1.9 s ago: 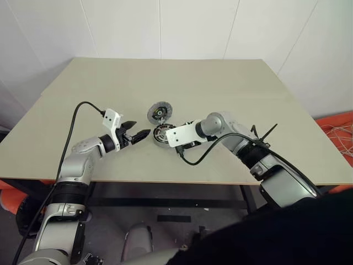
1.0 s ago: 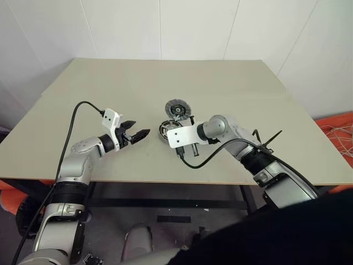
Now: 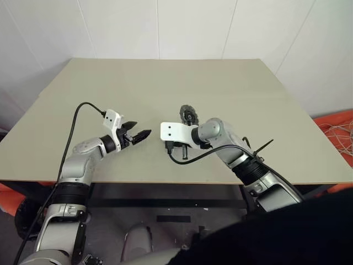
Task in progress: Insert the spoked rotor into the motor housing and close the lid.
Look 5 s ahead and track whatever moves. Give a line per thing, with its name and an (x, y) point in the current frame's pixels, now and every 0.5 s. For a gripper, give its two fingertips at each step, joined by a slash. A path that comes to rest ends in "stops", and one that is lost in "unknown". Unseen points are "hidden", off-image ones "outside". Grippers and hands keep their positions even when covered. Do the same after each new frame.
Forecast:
round motor housing with spoked rotor: (176, 135) (177, 136) (177, 136) (177, 136) (177, 136) (177, 136) (178, 134) (180, 130) (175, 135) (170, 140) (166, 144)
round grey motor lid: (189, 116) (191, 116) (191, 116) (191, 116) (191, 116) (191, 116) (193, 118) (196, 120) (192, 121) (185, 122) (180, 123)
right gripper: (167, 134)/(167, 136) (166, 132)/(165, 141) (179, 131)/(179, 141) (184, 127)/(183, 142) (178, 134)/(178, 152) (179, 133)/(179, 144) (179, 132)/(179, 139) (178, 132)/(178, 134) (173, 131)/(171, 138) (167, 130)/(164, 143) (167, 129)/(162, 146)

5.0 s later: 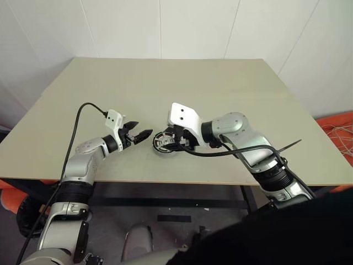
left gripper: (139, 122)/(153, 130) (140, 120)/(154, 128) (140, 120)/(154, 128) (140, 121)/(154, 128) (141, 123)/(154, 130) (145, 129)/(157, 137) (150, 133)/(161, 143) (156, 138)/(166, 148) (167, 137)/(174, 145) (176, 148)/(177, 151) (175, 157)/(176, 158)
right gripper: (167, 129)/(162, 146) (184, 128)/(181, 146) (185, 131)/(181, 149) (181, 135)/(178, 152) (177, 128)/(172, 143) (182, 127)/(177, 141) (189, 125)/(184, 138) (196, 123)/(191, 136) (196, 123)/(191, 135) stops

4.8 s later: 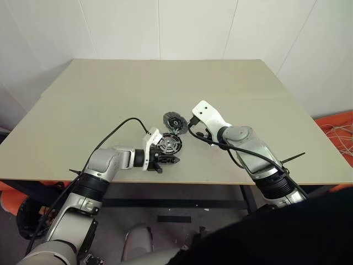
round motor housing with spoked rotor: (169, 145) (167, 142) (165, 139) (164, 137) stops
round grey motor lid: (175, 123) (177, 124) (179, 124) (180, 125) (179, 125) (179, 125) (176, 126) (169, 129) (163, 133) stops
left gripper: (179, 159)/(180, 161) (170, 154)/(170, 155) (160, 148)/(161, 150) (154, 140)/(154, 141) (146, 127)/(146, 129) (147, 122)/(147, 123) (150, 122)/(151, 123) (148, 123)/(149, 124) (146, 122)/(146, 123) (145, 119)/(146, 121) (145, 117)/(146, 119)
right gripper: (197, 121)/(192, 134) (197, 121)/(192, 134) (197, 121)/(192, 134) (197, 120)/(192, 132) (207, 116)/(200, 128) (209, 112)/(200, 123) (197, 115)/(190, 124) (178, 121)/(172, 127) (163, 126)/(159, 130) (164, 126)/(161, 130) (176, 131)/(173, 134)

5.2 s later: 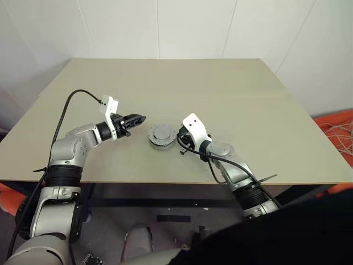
left gripper: (146, 116)/(146, 118) (146, 116)/(146, 118) (146, 116)/(146, 118) (144, 119)/(144, 120) (141, 122)/(142, 123) (139, 125)/(140, 126) (140, 126)/(140, 128) stops
right gripper: (180, 132)/(178, 135) (175, 114)/(173, 116) (173, 132)/(171, 135) (172, 130)/(166, 136) (171, 127)/(160, 137) (169, 124)/(154, 137) stops

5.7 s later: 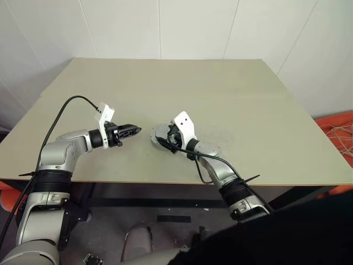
left gripper: (141, 128)/(141, 129) (141, 128)/(141, 129) (142, 128)/(142, 130) (142, 129)/(143, 130) (149, 130)/(149, 132) (154, 129)/(158, 131) (153, 123)/(159, 126) (161, 125)/(163, 127) (162, 127)/(164, 129) stops

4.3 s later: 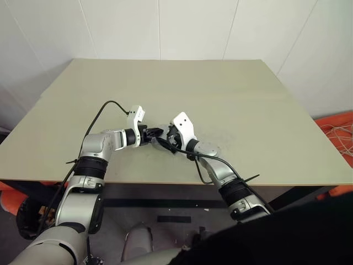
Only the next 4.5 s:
round motor housing with spoked rotor: (164, 138) (164, 138) (164, 138) (164, 138) (164, 139) (161, 138) (157, 138) (153, 139) stops
round grey motor lid: (164, 135) (164, 135) (164, 135) (164, 135) (164, 136) (161, 136) (157, 136) (153, 136) stops
left gripper: (163, 130)/(164, 131) (163, 130)/(164, 131) (163, 130)/(164, 131) (163, 129)/(164, 131) (163, 129)/(164, 131) (161, 130)/(162, 132) (159, 131)/(160, 133) (158, 131)/(159, 133) (156, 131)/(157, 133) (154, 130)/(155, 132)
right gripper: (169, 126)/(156, 137) (172, 125)/(156, 138) (173, 125)/(162, 138) (173, 126)/(172, 139) (174, 127)/(182, 139) (169, 134)/(179, 145) (163, 132)/(174, 143) (157, 131)/(168, 142) (154, 131)/(165, 141) (153, 130)/(164, 140)

